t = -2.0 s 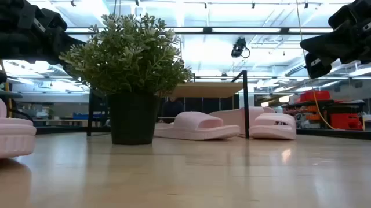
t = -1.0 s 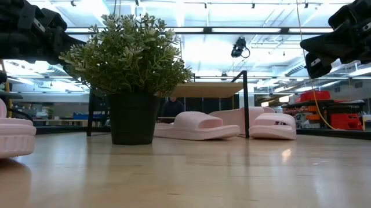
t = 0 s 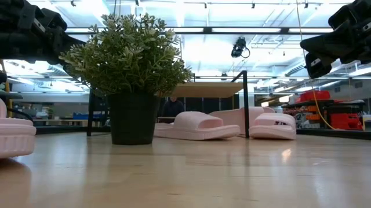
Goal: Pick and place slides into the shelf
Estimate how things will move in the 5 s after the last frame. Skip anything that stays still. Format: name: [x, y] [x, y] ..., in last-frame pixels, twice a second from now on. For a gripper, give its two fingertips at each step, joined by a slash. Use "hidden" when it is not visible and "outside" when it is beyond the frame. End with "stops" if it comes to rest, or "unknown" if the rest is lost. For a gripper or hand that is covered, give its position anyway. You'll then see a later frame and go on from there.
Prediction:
robot's left gripper: [100, 52]/[99, 50] [100, 52]/[99, 50] [99, 52]/[99, 51] [100, 52]/[99, 51] [100, 52]/[99, 51] [99, 56]/[99, 55] [100, 56]/[99, 54] [100, 56]/[99, 55] [101, 51]/[100, 50] [102, 10]/[102, 10] outside
robot's right gripper: [302, 45]/[301, 46] [303, 45]/[301, 46] [303, 45]/[301, 46] [303, 45]/[301, 46] [303, 45]/[301, 46] [302, 45]/[301, 46] [302, 44]/[301, 45] [296, 44]/[295, 45] [295, 40]/[295, 41] [292, 9]/[291, 10] outside

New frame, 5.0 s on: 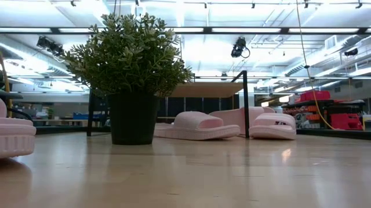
robot's right gripper: outside outside outside outside outside outside [248, 8]/[248, 9] [244, 17]/[244, 18] [240, 8]/[244, 12] [239, 36]/[244, 39] [243, 63]/[249, 65]

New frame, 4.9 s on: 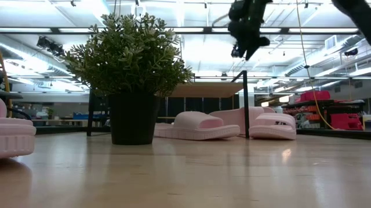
pink slide sandal: [242, 120] [242, 120] [242, 120] [242, 120] [242, 120] [242, 120] [244, 119] [249, 116] [253, 113] [266, 101] [268, 69]
robot's right gripper: [241, 59]/[247, 61] [246, 74]/[252, 75] [246, 84]/[252, 86] [275, 100]/[278, 100] [265, 105]/[267, 105] [261, 107]/[262, 108] [267, 113]/[266, 113] [269, 117]/[269, 117] [278, 101]/[278, 101] [290, 86]/[290, 85] [294, 59]/[294, 58]

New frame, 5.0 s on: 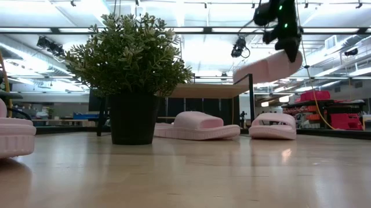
pink slide sandal: [268, 69] [246, 37] [229, 11] [216, 2] [205, 6] [202, 8] [199, 11] [200, 10] [201, 10] [206, 3] hidden
robot's right gripper: [294, 59]/[294, 58] [284, 41]/[284, 41] outside [229, 7]/[229, 8] [223, 17]/[223, 18] [227, 20]/[226, 21] [226, 25]/[226, 26] [226, 22]/[226, 23] [231, 22]/[231, 23] [226, 5]/[225, 7] outside

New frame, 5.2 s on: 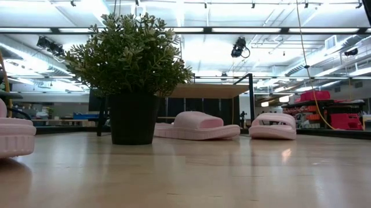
pink slide sandal: hidden hidden [160, 14] [154, 40] hidden hidden hidden hidden hidden hidden hidden
robot's right gripper: outside outside [164, 17]/[164, 20] [162, 36]/[162, 38] [142, 43]/[143, 46] [135, 51]/[136, 53] [136, 56]/[138, 59] [138, 60]/[140, 63] [136, 58]/[138, 61] [136, 59]/[139, 63] [134, 55]/[137, 60]

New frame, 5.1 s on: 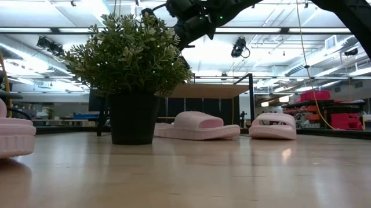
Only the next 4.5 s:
robot's right gripper: [134, 55]/[137, 61] [132, 50]/[136, 58] [131, 48]/[135, 57] [127, 43]/[131, 52] [125, 52]/[130, 60] [126, 53]/[133, 66] [126, 53]/[135, 70] [128, 53]/[137, 70] [129, 53]/[138, 70] [131, 59]/[141, 76]

